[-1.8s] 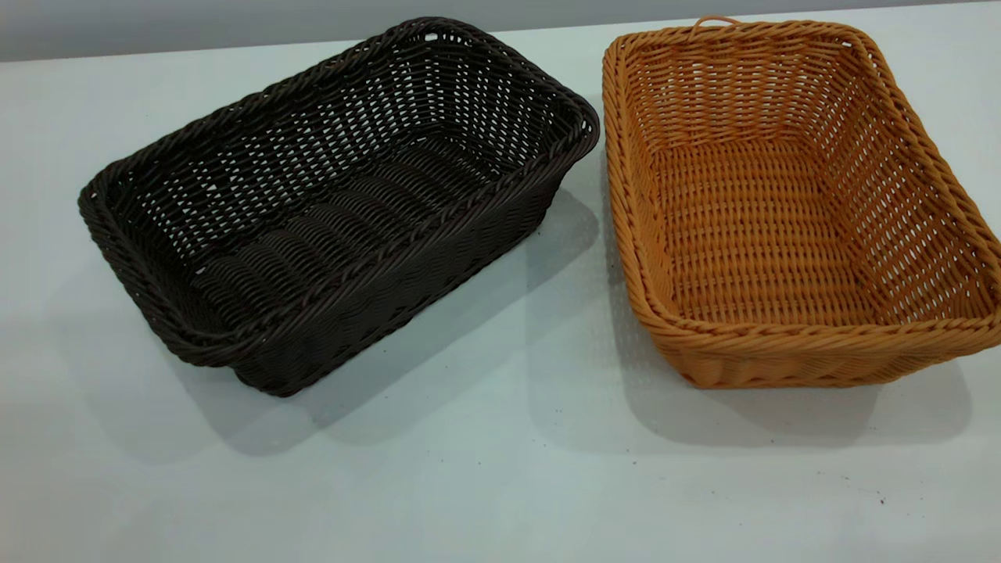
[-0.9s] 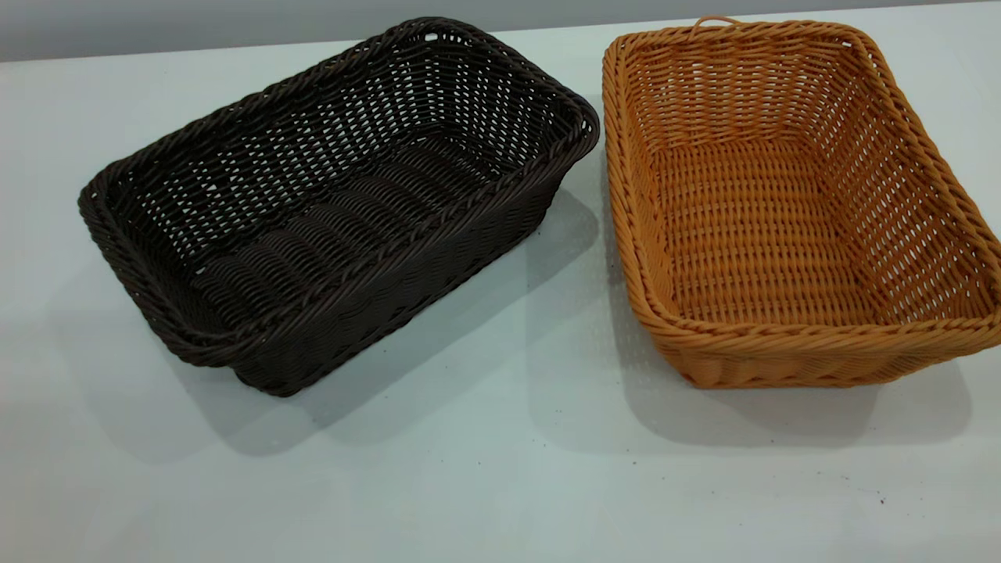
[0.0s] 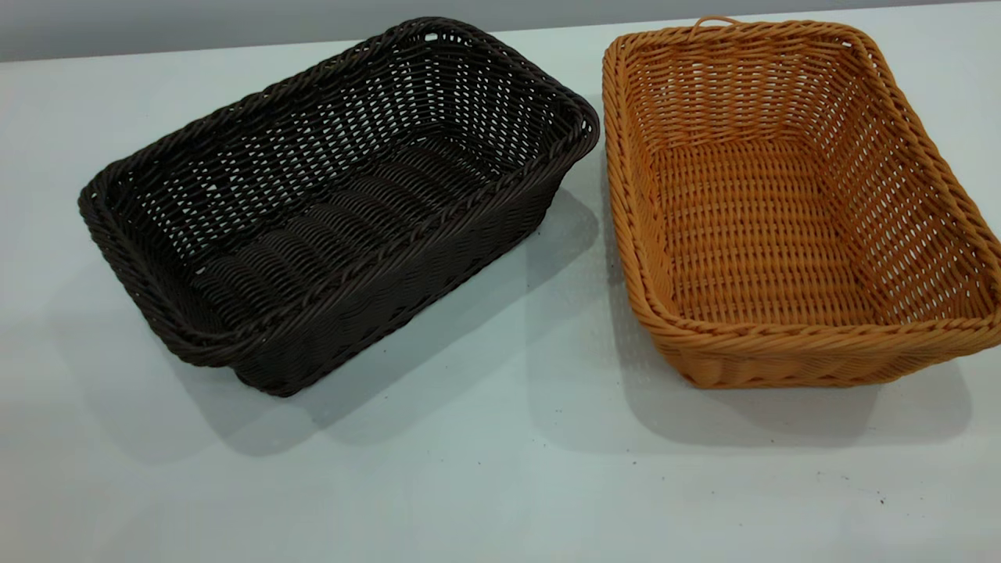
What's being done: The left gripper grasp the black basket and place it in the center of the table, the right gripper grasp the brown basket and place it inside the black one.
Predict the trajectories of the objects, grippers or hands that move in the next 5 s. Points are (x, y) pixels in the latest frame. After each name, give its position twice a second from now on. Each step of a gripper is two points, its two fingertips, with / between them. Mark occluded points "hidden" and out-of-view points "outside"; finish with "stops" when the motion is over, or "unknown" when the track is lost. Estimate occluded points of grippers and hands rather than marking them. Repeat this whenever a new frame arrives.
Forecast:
right gripper: outside outside outside outside outside (744, 63)/(791, 221) (671, 216)/(724, 346) (699, 265)/(744, 378) (732, 257)/(773, 363) (746, 309)/(788, 409) (791, 302)/(824, 386)

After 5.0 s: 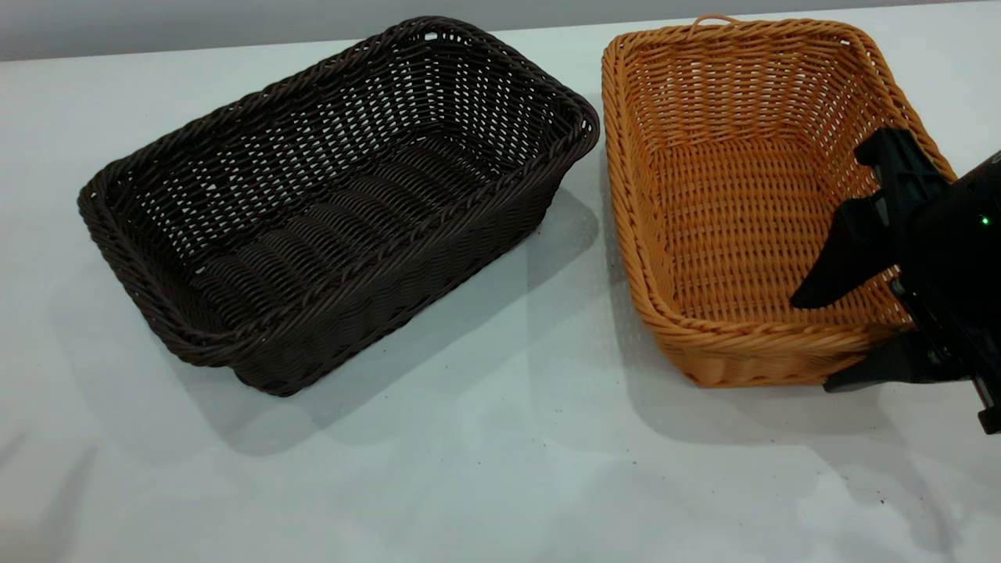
brown wicker basket: (799, 202) (799, 200) (799, 199) (794, 194) (808, 170) (841, 116) hidden hidden hidden hidden hidden
left gripper: outside outside outside outside outside outside outside outside (333, 261)/(310, 300) (373, 257)/(376, 295) (407, 260)/(429, 297)
right gripper: (791, 302)/(824, 386) (796, 315)/(823, 397) (799, 323)/(816, 394) (811, 316)/(811, 375) (848, 277)/(844, 323) (933, 216)/(941, 248) outside outside outside outside outside

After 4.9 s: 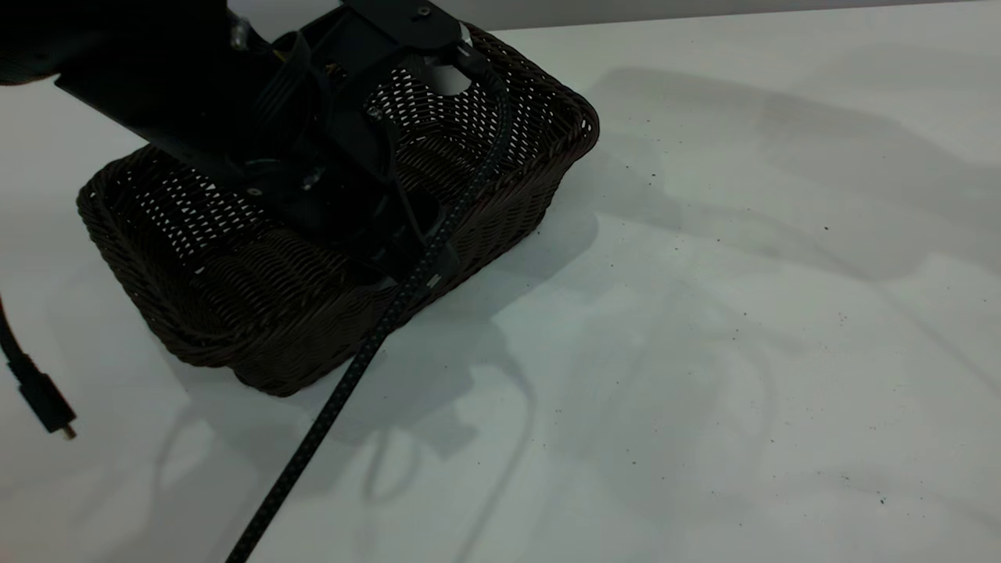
black wicker basket: (339, 206) (379, 218) (418, 229) (447, 245) (452, 271) (446, 289) stops
brown wicker basket: hidden hidden hidden hidden hidden hidden hidden (571, 17) (484, 67) (452, 119) (420, 171)
left gripper: (404, 253)/(427, 291) (418, 282)/(437, 317) (433, 310)/(447, 343) (442, 335)/(452, 366) (448, 347)/(453, 396) (464, 284)/(481, 356) (469, 164)/(519, 216) outside outside outside outside
right gripper: outside outside outside outside outside outside outside outside (724, 40)/(766, 26) (693, 95)/(740, 76) (663, 150)/(714, 127)

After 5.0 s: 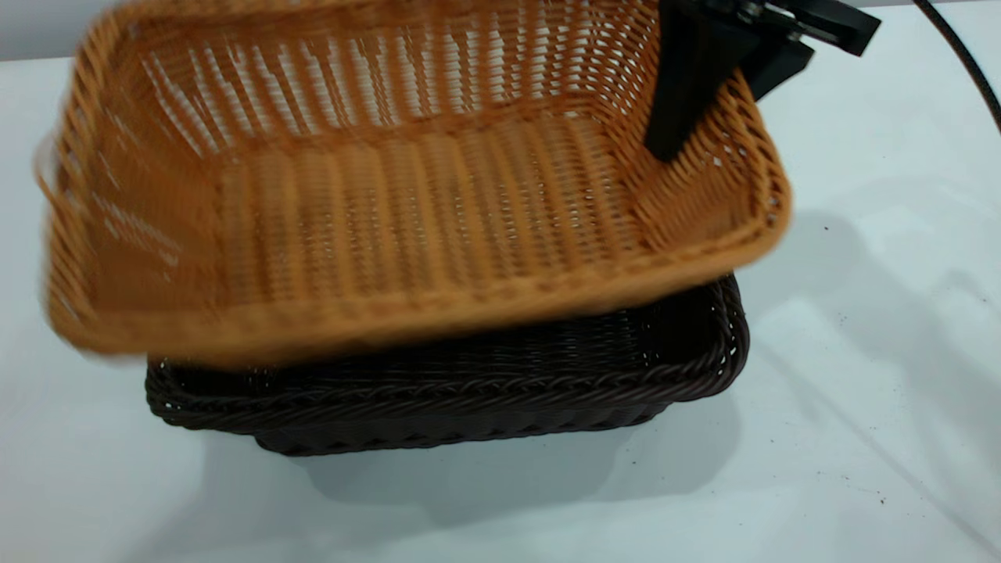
brown wicker basket: (418, 175) (430, 189) (442, 204) (448, 204) (446, 211) (444, 225) (441, 233) stops
right gripper: (660, 155)/(712, 131) (670, 179)/(720, 155) (681, 203)/(729, 178) (683, 212)/(730, 187) (682, 214)/(730, 188) (681, 182)/(744, 170) (676, 124)/(765, 136) outside outside outside outside

